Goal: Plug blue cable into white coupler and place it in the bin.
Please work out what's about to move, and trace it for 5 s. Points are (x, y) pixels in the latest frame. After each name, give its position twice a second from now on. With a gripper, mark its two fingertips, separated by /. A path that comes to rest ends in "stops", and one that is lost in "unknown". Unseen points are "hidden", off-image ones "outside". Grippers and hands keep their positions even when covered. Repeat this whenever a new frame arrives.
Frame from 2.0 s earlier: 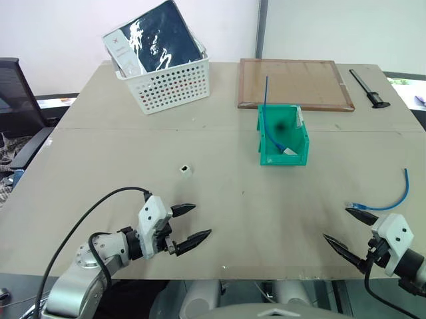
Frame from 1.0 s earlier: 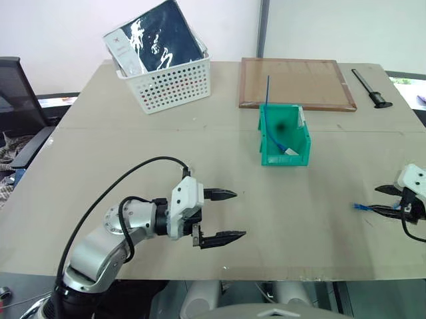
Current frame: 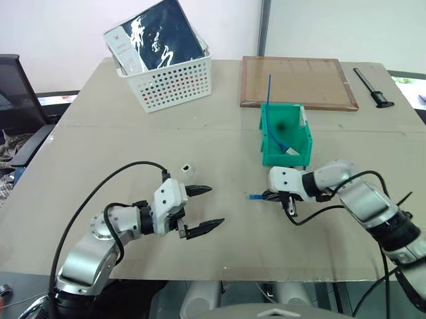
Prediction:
blue ethernet cable: (282, 190) (280, 190) (286, 186) (302, 176) (311, 164) (313, 143) (313, 145) (311, 145) (316, 144) (319, 145) (315, 148)
left gripper: (212, 189)/(224, 219) (227, 185)/(237, 214) (244, 180)/(251, 204) (260, 177)/(264, 191) (272, 170)/(273, 177) (268, 156)/(268, 163) (269, 156)/(269, 165) (269, 156)/(270, 164) (269, 158)/(270, 166) (201, 142)/(219, 158) (165, 161)/(186, 177)
right gripper: (262, 194)/(261, 198) (292, 191)/(286, 218) (311, 191)/(299, 222) (303, 190)/(290, 208) (294, 179)/(278, 185) (275, 159)/(266, 161) (273, 155)/(266, 157) (274, 155)/(267, 156) (275, 155)/(270, 157) (276, 157)/(272, 159) (274, 159)/(271, 161)

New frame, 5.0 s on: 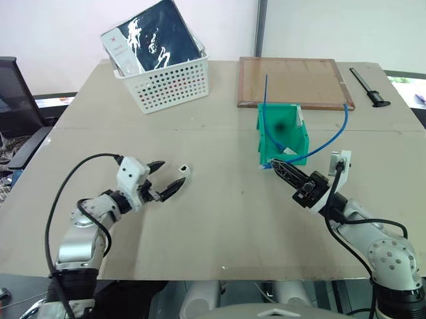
blue ethernet cable: (315, 148) (315, 149) (322, 144) (270, 120) (249, 135) (240, 134) (235, 146) (229, 146) (229, 152) (231, 148) (229, 146)
white coupler: (186, 171) (184, 171) (202, 173) (243, 187) stops
left gripper: (165, 161)/(186, 177) (180, 164)/(194, 176) (206, 171)/(210, 177) (245, 185)/(248, 193) stops
right gripper: (274, 159)/(271, 161) (275, 160)/(272, 163) (278, 163)/(275, 167) (250, 163)/(248, 168) (247, 175)/(246, 180) (242, 175)/(244, 181) (244, 180)/(246, 185) stops

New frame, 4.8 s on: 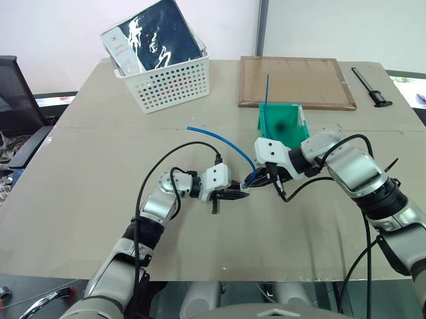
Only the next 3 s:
blue ethernet cable: (231, 148) (227, 144) (214, 156) (212, 147) (217, 150) (216, 140) (243, 59)
white coupler: (244, 189) (244, 189) (244, 189) (243, 189) (244, 191) (242, 187) (281, 112)
left gripper: (246, 187)/(250, 195) (246, 187)/(250, 195) (246, 187)/(250, 195) (245, 187)/(248, 195) (246, 187)/(249, 195) (244, 185)/(247, 192) (284, 116)/(288, 120)
right gripper: (244, 181)/(246, 186) (244, 179)/(246, 184) (240, 183)/(242, 187) (237, 178)/(239, 183) (239, 181)/(241, 186) (258, 120)/(248, 149) (350, 159)/(324, 176)

